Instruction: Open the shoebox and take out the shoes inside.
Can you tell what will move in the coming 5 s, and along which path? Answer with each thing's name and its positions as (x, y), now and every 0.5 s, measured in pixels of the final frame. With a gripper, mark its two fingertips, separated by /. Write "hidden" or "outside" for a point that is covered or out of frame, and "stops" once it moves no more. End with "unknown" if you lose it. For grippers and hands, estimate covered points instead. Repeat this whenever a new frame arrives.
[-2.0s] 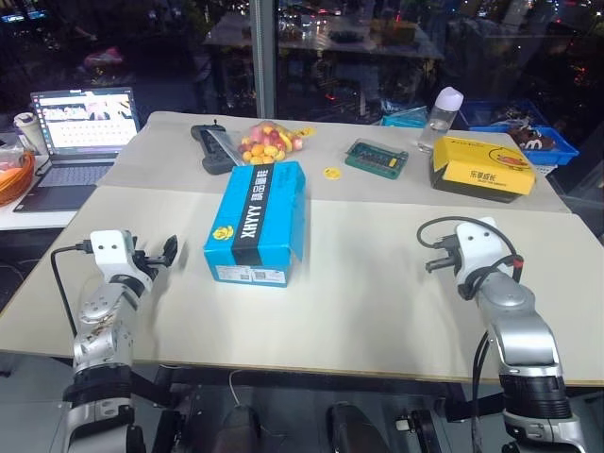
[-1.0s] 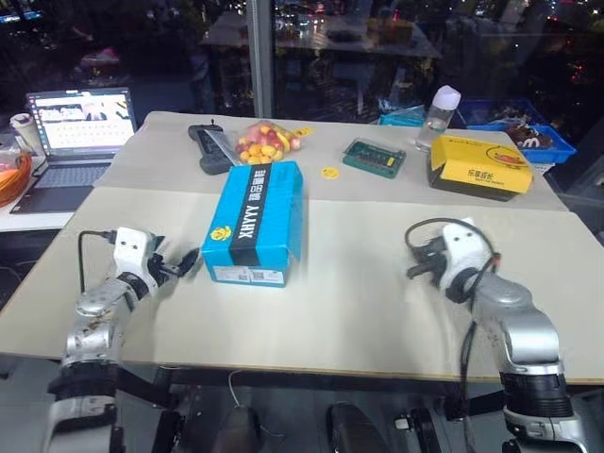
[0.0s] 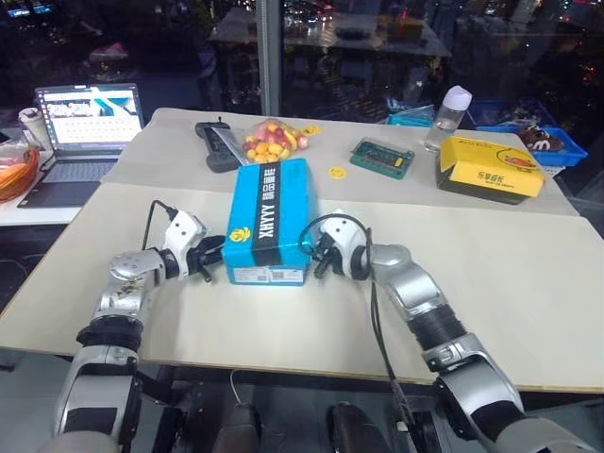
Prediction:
blue shoebox: (271, 222) (293, 238) (293, 256) (293, 256) (293, 256) (280, 253) (266, 251) (251, 255) (242, 257) stops
left gripper: (232, 248)/(229, 238) (255, 269)/(253, 258) (243, 277)/(239, 265) (218, 293)/(212, 281) (210, 315)/(204, 300) (213, 325)/(207, 309) (205, 335)/(198, 319) (187, 347)/(180, 331) (185, 326)/(176, 311) (187, 299)/(180, 285) (190, 272)/(184, 259)
right gripper: (302, 247)/(306, 243) (328, 265)/(332, 261) (334, 292)/(338, 287) (355, 284)/(359, 280) (342, 277)/(343, 273) (324, 260)/(325, 255) (310, 231)/(312, 226) (307, 217)/(309, 212) (297, 217)/(302, 217) (285, 219)/(299, 235) (274, 221)/(297, 254)

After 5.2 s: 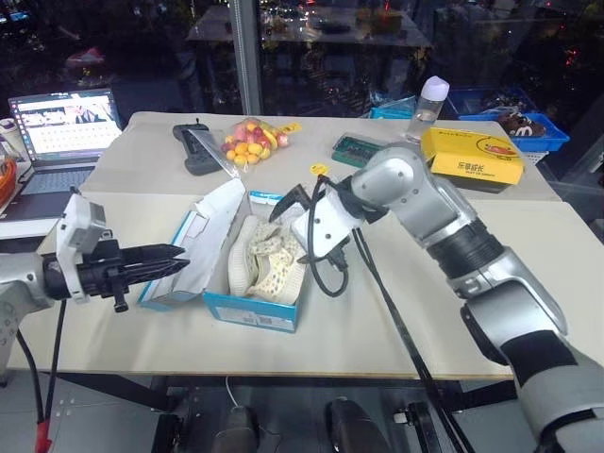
cream dotted shoe: (284, 263) (285, 264) (286, 265) (286, 264) (286, 263) (286, 261) (271, 221) (257, 176) (376, 149) (422, 205) (427, 219)
left gripper: (191, 261)/(186, 249) (195, 262)/(190, 250) (198, 261)/(193, 249) (200, 255)/(195, 243) (202, 252)/(196, 241) (204, 249)/(198, 238) (206, 250)/(200, 239) (208, 252)/(202, 241) (215, 252)/(209, 240) (218, 253)/(213, 241) (220, 253)/(215, 240)
right gripper: (269, 222)/(296, 261) (267, 240)/(296, 268) (264, 251)/(294, 275) (269, 255)/(291, 271) (274, 257)/(288, 266) (279, 259)/(284, 261) (272, 211)/(275, 210) (264, 160)/(266, 155) (384, 138)/(386, 133) (415, 197)/(417, 191) (355, 214)/(359, 201)

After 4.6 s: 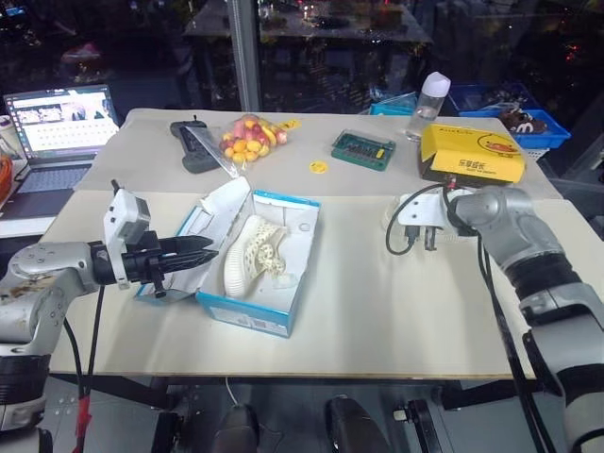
blue shoebox: (240, 260) (240, 260) (240, 260) (240, 260) (238, 245) (244, 242) (245, 243) (245, 243) (245, 243) (255, 241) (254, 237)
cream dotted shoe: (255, 254) (255, 254) (255, 254) (255, 254) (256, 243) (263, 240) (264, 241) (264, 241) (264, 241) (272, 238) (270, 234)
right gripper: (416, 211)/(418, 206) (340, 215)/(344, 199) (276, 231)/(282, 206) (260, 277)/(266, 239) (262, 265)/(269, 227) (277, 259)/(279, 220) (257, 238)/(271, 209) (262, 238)/(271, 207) (272, 248)/(274, 213) (276, 261)/(277, 227) (277, 245)/(279, 231)

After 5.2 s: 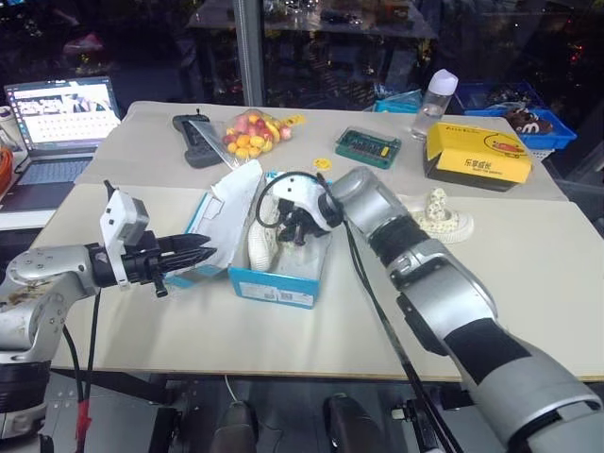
blue shoebox: (254, 236) (237, 232) (240, 232) (240, 233) (239, 233) (239, 233) (239, 233) (239, 233) (239, 233) (241, 233) (246, 233)
cream dotted shoe: (270, 233) (252, 210) (299, 161) (394, 193) (429, 222) (429, 231) (428, 235) (418, 237) (415, 242) (417, 244) (420, 246)
left gripper: (217, 249)/(211, 238) (216, 250)/(210, 239) (219, 250)/(213, 239) (221, 250)/(216, 239) (221, 252)/(216, 240) (222, 253)/(217, 242) (223, 254)/(217, 243) (223, 255)/(217, 244) (223, 256)/(217, 245) (210, 242)/(202, 234) (189, 220)/(178, 214)
right gripper: (277, 239)/(279, 232) (265, 196)/(267, 190) (315, 143)/(319, 138) (410, 180)/(414, 175) (445, 212)/(448, 208) (443, 220)/(447, 222) (439, 223)/(444, 229) (429, 223)/(434, 232) (415, 215)/(425, 244) (430, 217)/(438, 240) (454, 226)/(463, 229)

